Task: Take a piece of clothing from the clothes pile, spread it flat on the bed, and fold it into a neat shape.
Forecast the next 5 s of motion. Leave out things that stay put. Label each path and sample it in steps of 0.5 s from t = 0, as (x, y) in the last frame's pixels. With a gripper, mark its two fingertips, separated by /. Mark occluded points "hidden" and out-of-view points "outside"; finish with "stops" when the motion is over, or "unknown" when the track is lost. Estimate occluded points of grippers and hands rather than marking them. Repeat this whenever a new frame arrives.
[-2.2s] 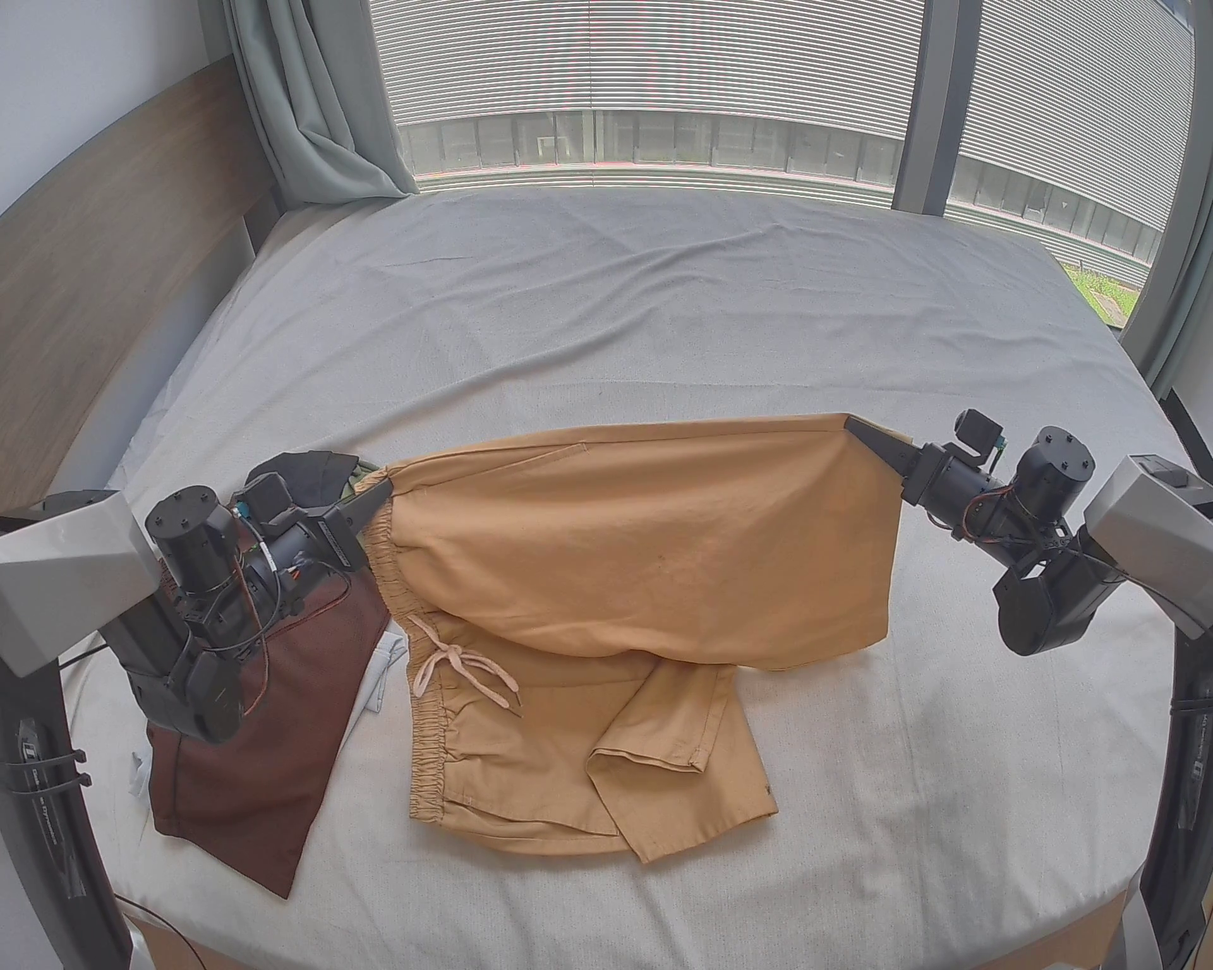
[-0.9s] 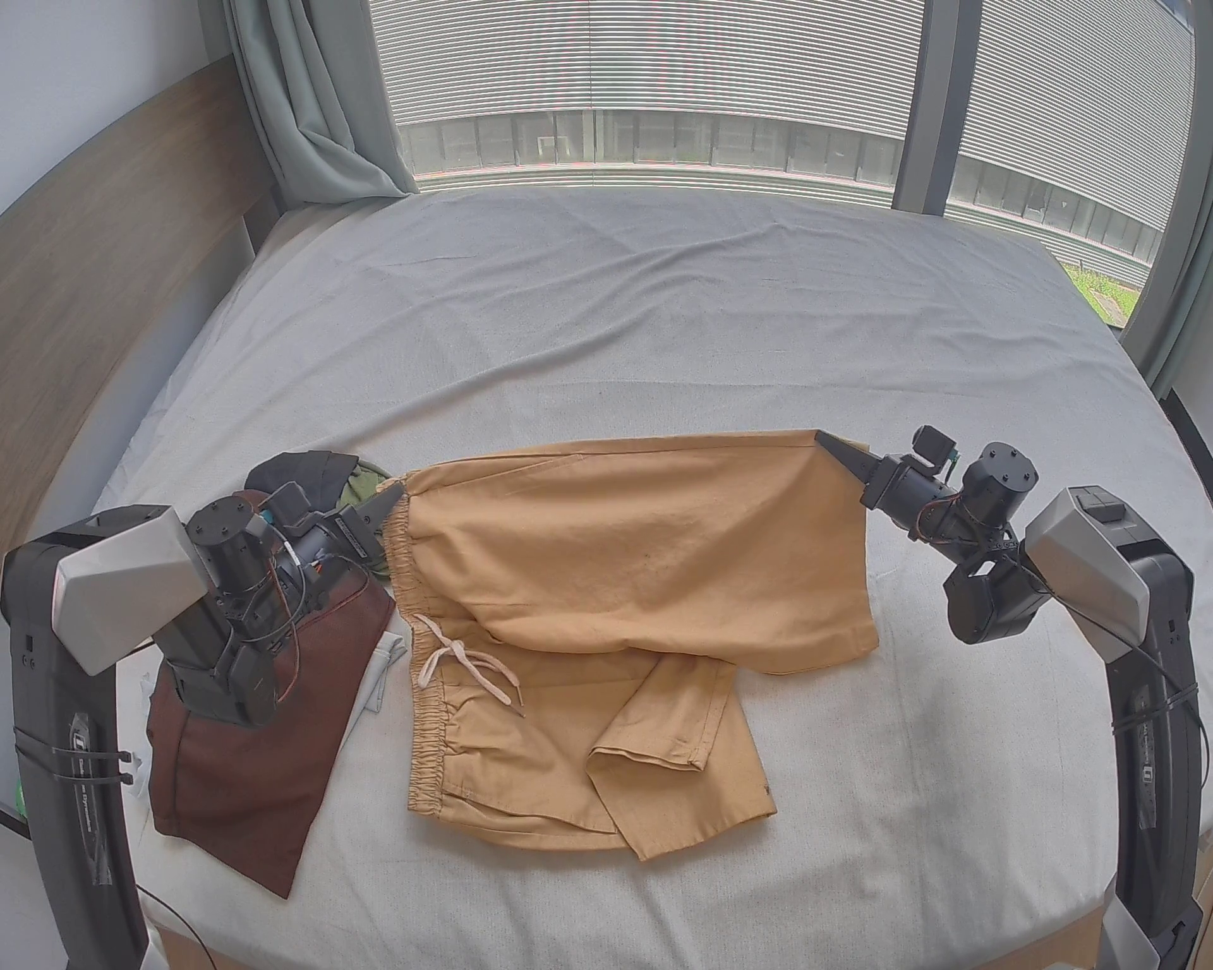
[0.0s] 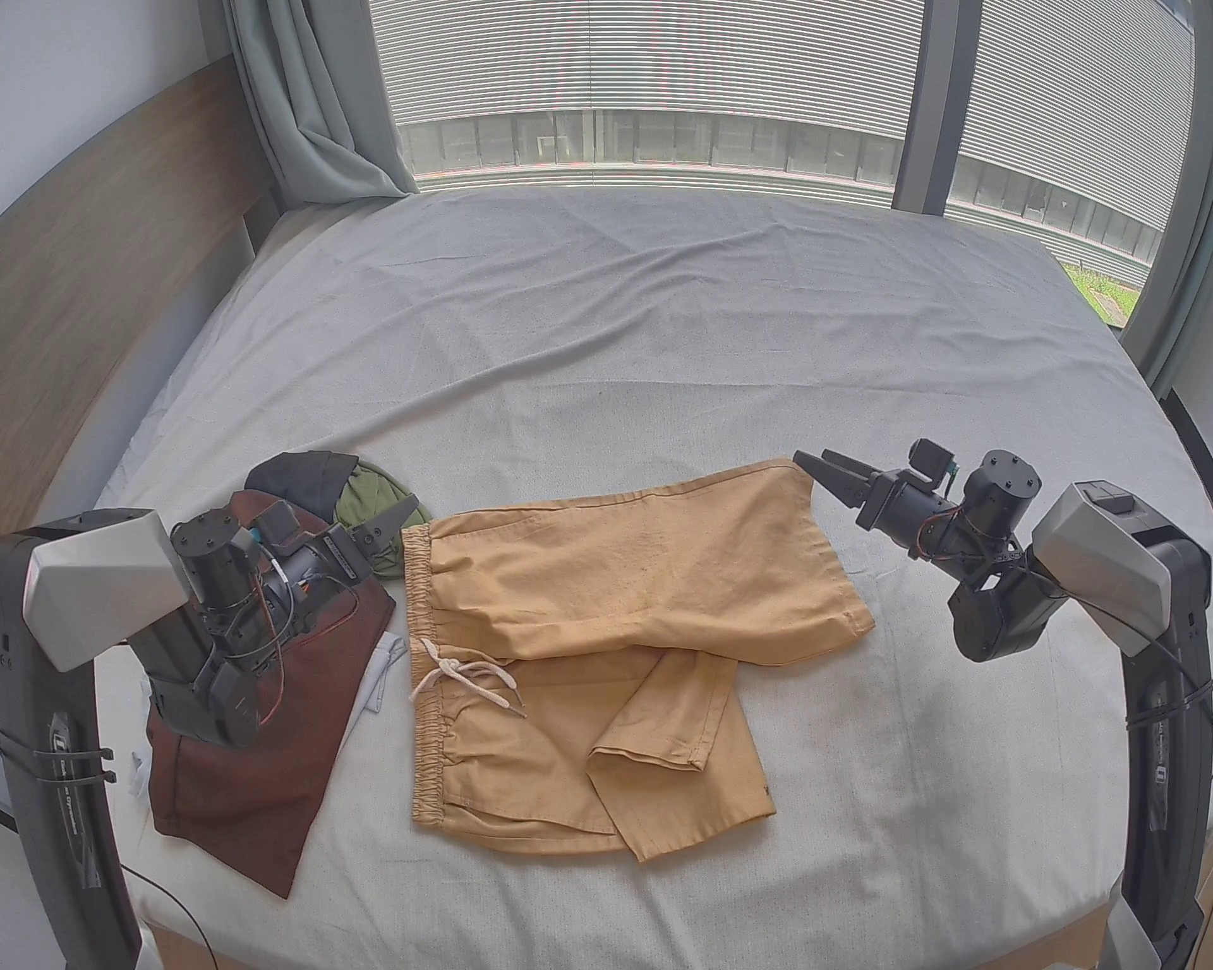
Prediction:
robot's left gripper: (367, 526)/(414, 503) (356, 524)/(403, 502) (355, 530)/(416, 544) (357, 540)/(419, 558) stops
robot's right gripper: (798, 455)/(826, 453) (763, 546)/(799, 539) (740, 629)/(780, 612) (730, 685)/(772, 667) (699, 713)/(743, 702) (691, 736)/(736, 726) (678, 752)/(723, 748) (663, 757)/(711, 755) (655, 749)/(701, 749) (687, 746)/(690, 747) (739, 723)/(742, 723)

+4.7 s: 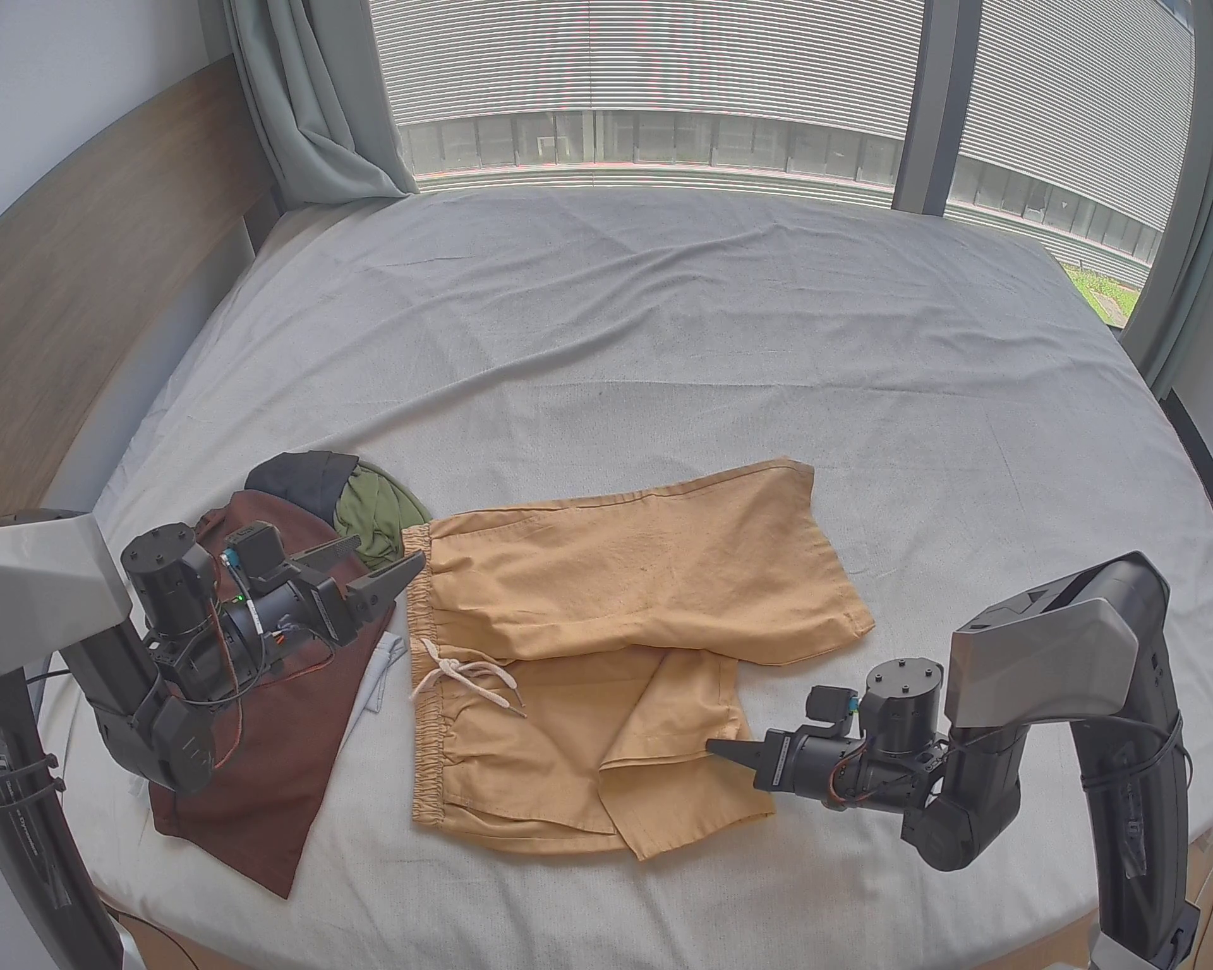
robot's right gripper: (707, 741)/(710, 741) (748, 719)/(751, 719) (773, 707)/(776, 707) (804, 679)/(806, 679) (815, 630)/(817, 630) (813, 601)/(816, 602) (821, 602)/(823, 601) (804, 655)/(854, 646) (839, 736)/(886, 726) (836, 783)/(879, 781) (804, 782)/(844, 792)

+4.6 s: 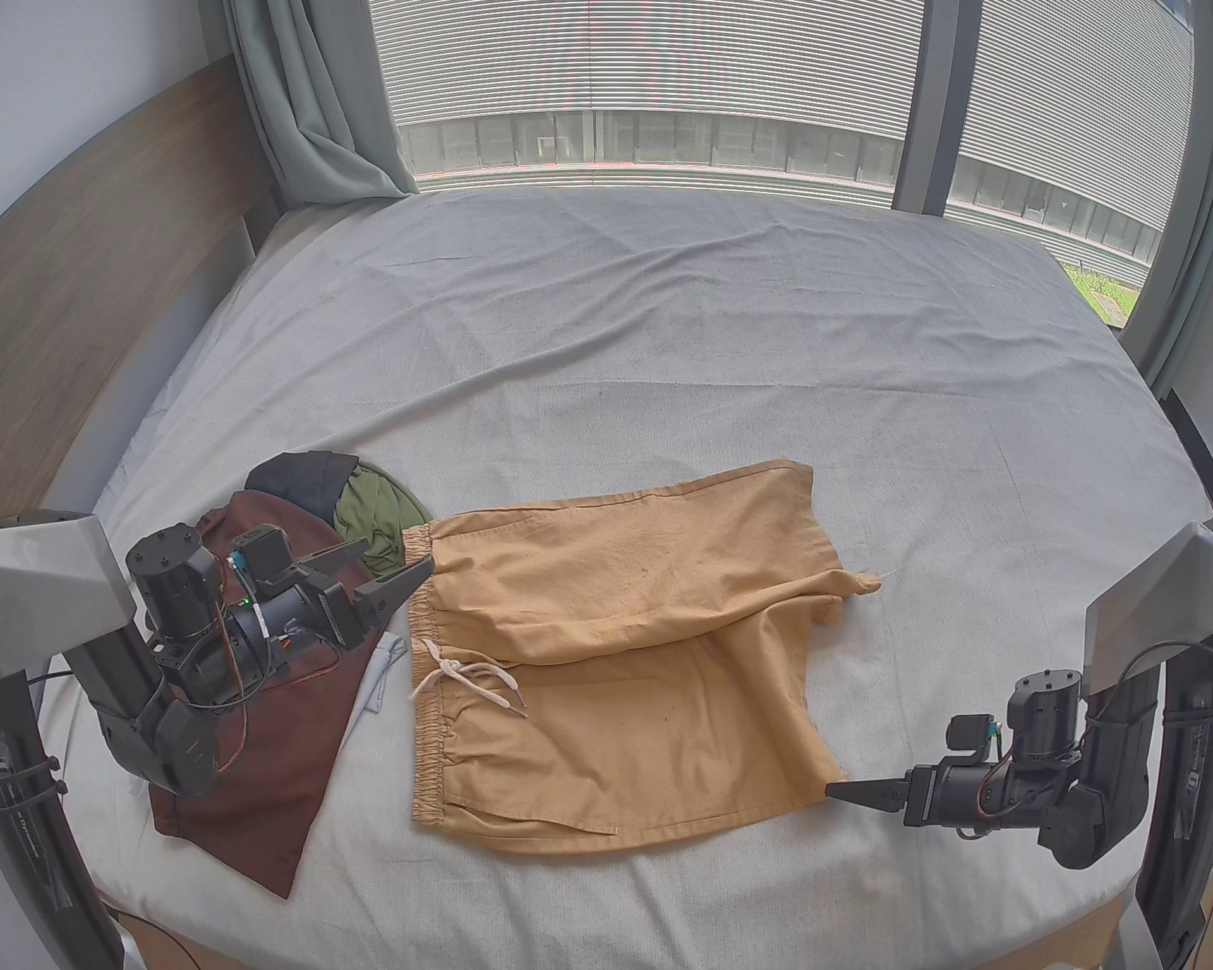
robot's left gripper: (368, 546)/(431, 565) (368, 545)/(430, 565) (368, 546)/(430, 565) (368, 545)/(430, 564) (367, 544)/(429, 563) (368, 546)/(430, 565) (374, 573)/(435, 592) (388, 672)/(441, 694) stops
robot's right gripper: (830, 786)/(872, 786) (802, 783)/(842, 793) (819, 746)/(855, 764) (831, 729)/(864, 750) (848, 736)/(850, 737) (878, 716)/(880, 717) (885, 729)/(889, 731) (833, 770)/(872, 781) (794, 776)/(830, 801) (800, 746)/(832, 778) (821, 754)/(822, 756)

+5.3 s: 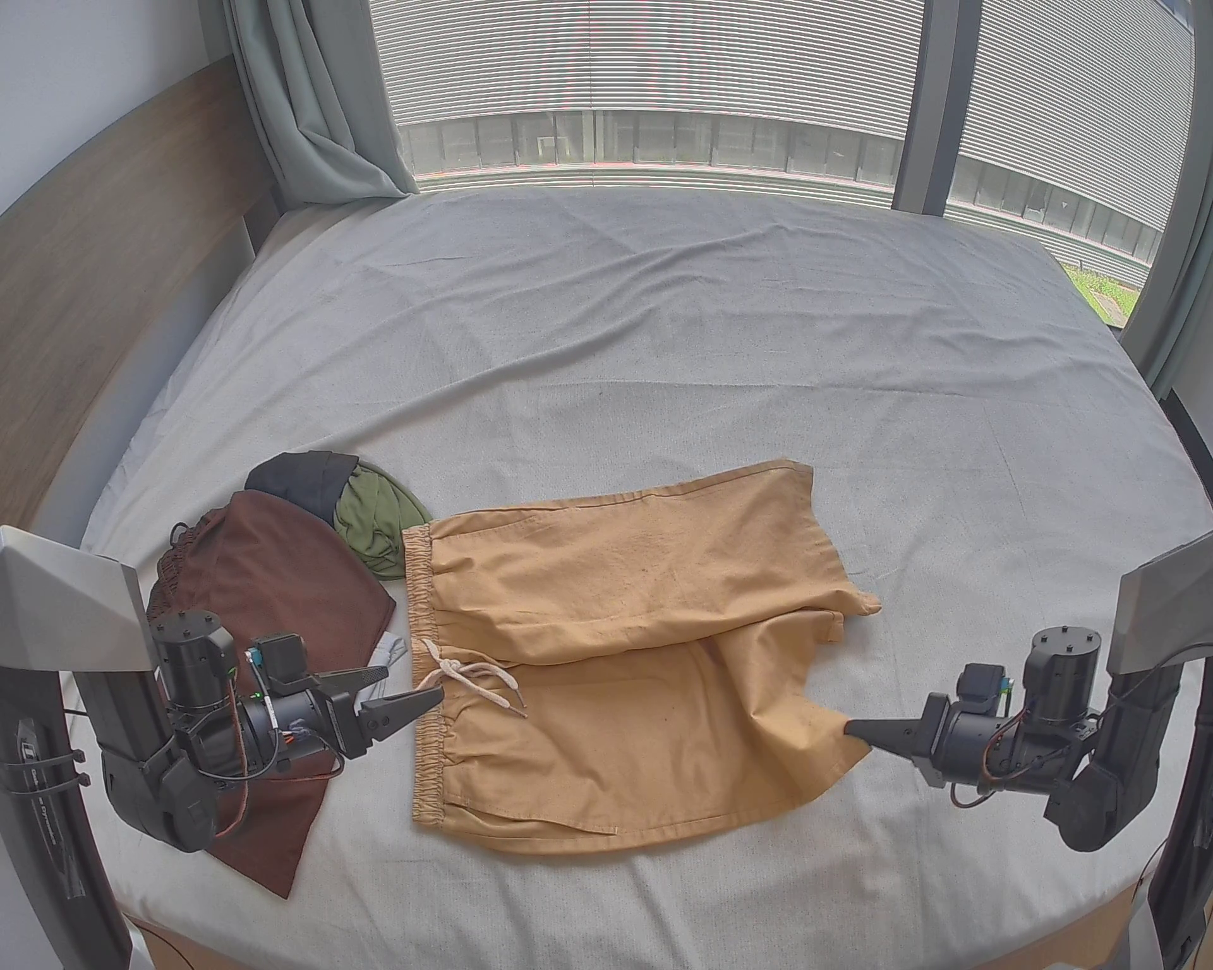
tan drawstring shorts: (631, 657) (637, 656) (637, 657) (637, 657) (637, 660) (637, 662) (638, 668) (641, 678) stops
robot's left gripper: (388, 672)/(441, 694) (394, 691)/(448, 715) (404, 735)/(454, 757) (409, 781)/(458, 805) (424, 805)/(473, 826) (447, 812)/(454, 815) (425, 810)/(429, 812) (417, 821)/(421, 822) (419, 819)/(422, 821) (402, 807)/(445, 832) (402, 792)/(446, 819)
robot's right gripper: (848, 725)/(849, 726) (894, 665)/(895, 667) (887, 688)/(888, 690) (884, 692)/(885, 693) (884, 695)/(885, 696) (889, 703)/(890, 703) (902, 770)/(904, 770) (895, 808)/(897, 807) (893, 820)/(895, 820) (866, 815)/(909, 798) (852, 734)/(889, 730)

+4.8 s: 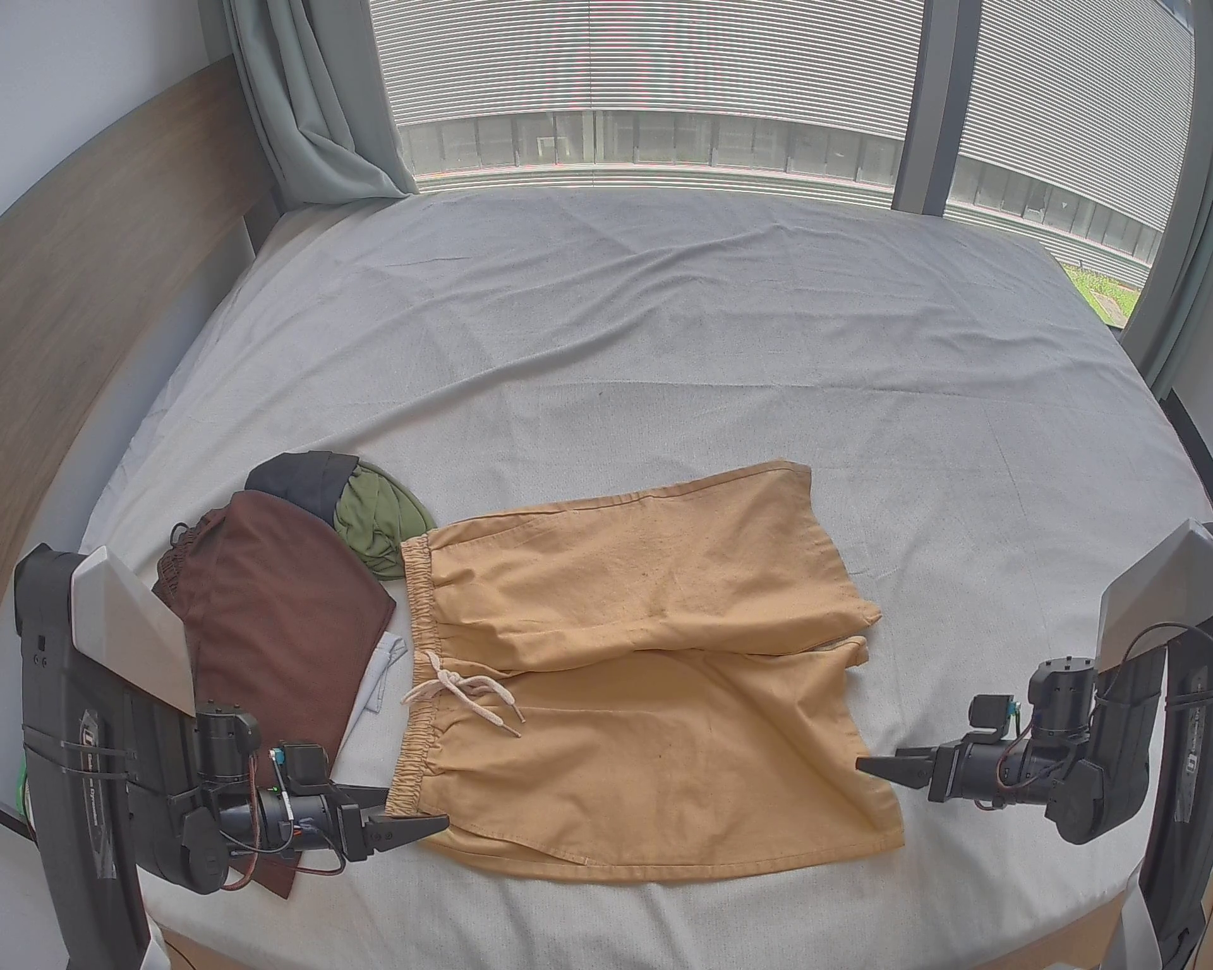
robot's left gripper: (402, 797)/(445, 823) (403, 789)/(447, 817) (405, 790)/(448, 818) (405, 790)/(448, 819) (405, 790)/(448, 819) (406, 789)/(449, 817) (406, 786)/(449, 815) (405, 785)/(448, 815) (402, 799)/(445, 826) (418, 821)/(427, 826) (422, 822)/(425, 824)
robot's right gripper: (860, 761)/(899, 752) (841, 703)/(878, 698) (847, 660)/(883, 653) (844, 653)/(877, 646) (859, 655)/(861, 655) (893, 622)/(894, 622) (890, 614)/(891, 614) (875, 621)/(911, 613) (859, 666)/(894, 644) (859, 684)/(893, 661) (859, 792)/(894, 752)

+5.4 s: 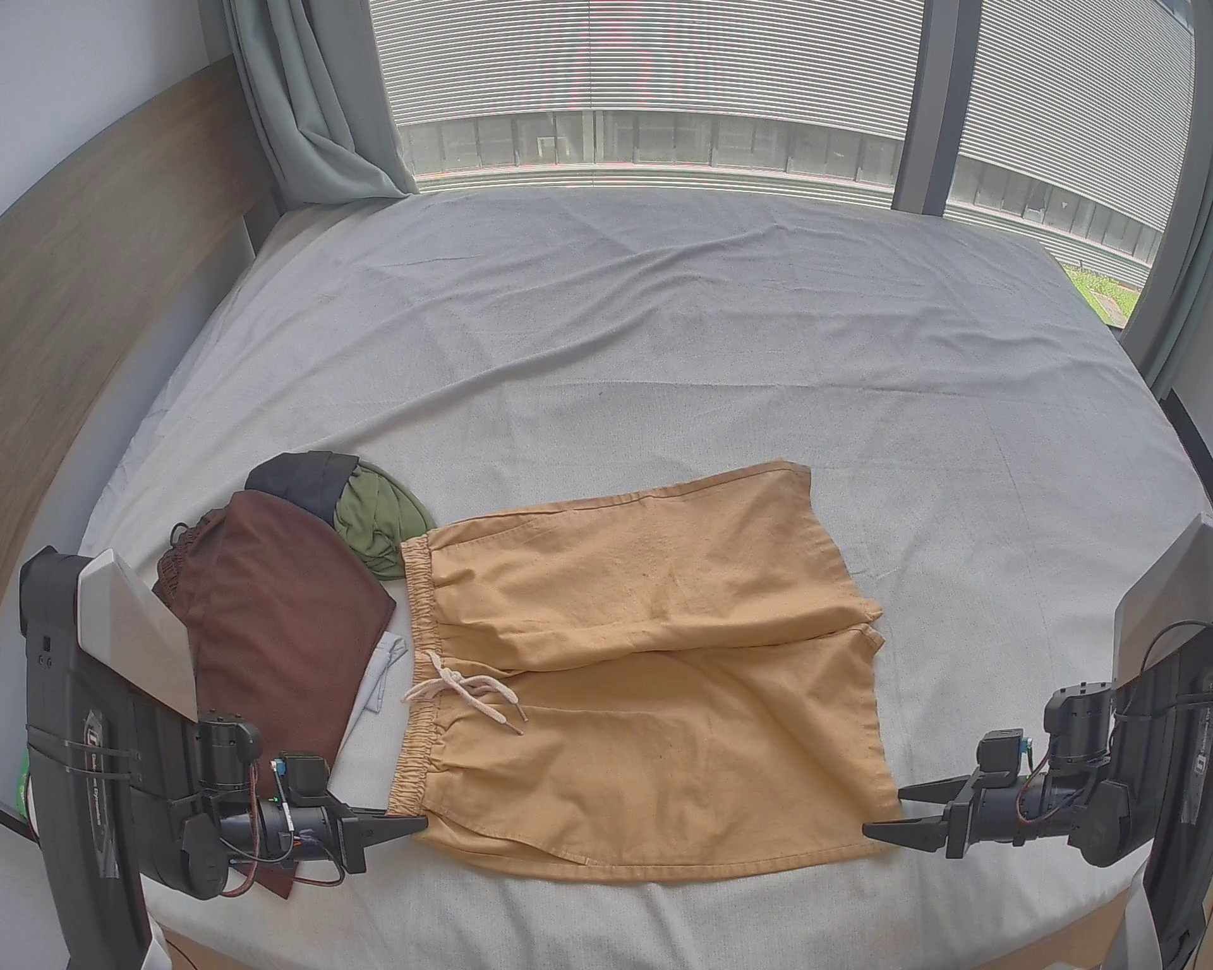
tan drawstring shorts: (646, 680) (646, 680) (646, 680) (647, 682) (648, 692) (648, 699) (648, 697) (646, 686) (647, 670) (648, 655) (650, 640)
robot's left gripper: (422, 822)/(426, 825) (422, 822)/(426, 824) (423, 822)/(426, 824) (423, 822)/(426, 824) (416, 842)/(419, 844) (408, 857)/(411, 860) (413, 842)/(416, 844) (416, 793)/(418, 794) (413, 758)/(415, 760) (406, 731)/(408, 732) (400, 700)/(403, 701)
robot's right gripper: (865, 825)/(901, 791) (866, 836)/(902, 806) (858, 848)/(893, 820) (874, 831)/(875, 830) (879, 835)/(880, 834) (884, 850)/(886, 848) (885, 809)/(886, 807) (884, 779)/(885, 778) (887, 743)/(888, 742) (895, 717)/(896, 715) (908, 693)/(909, 691)

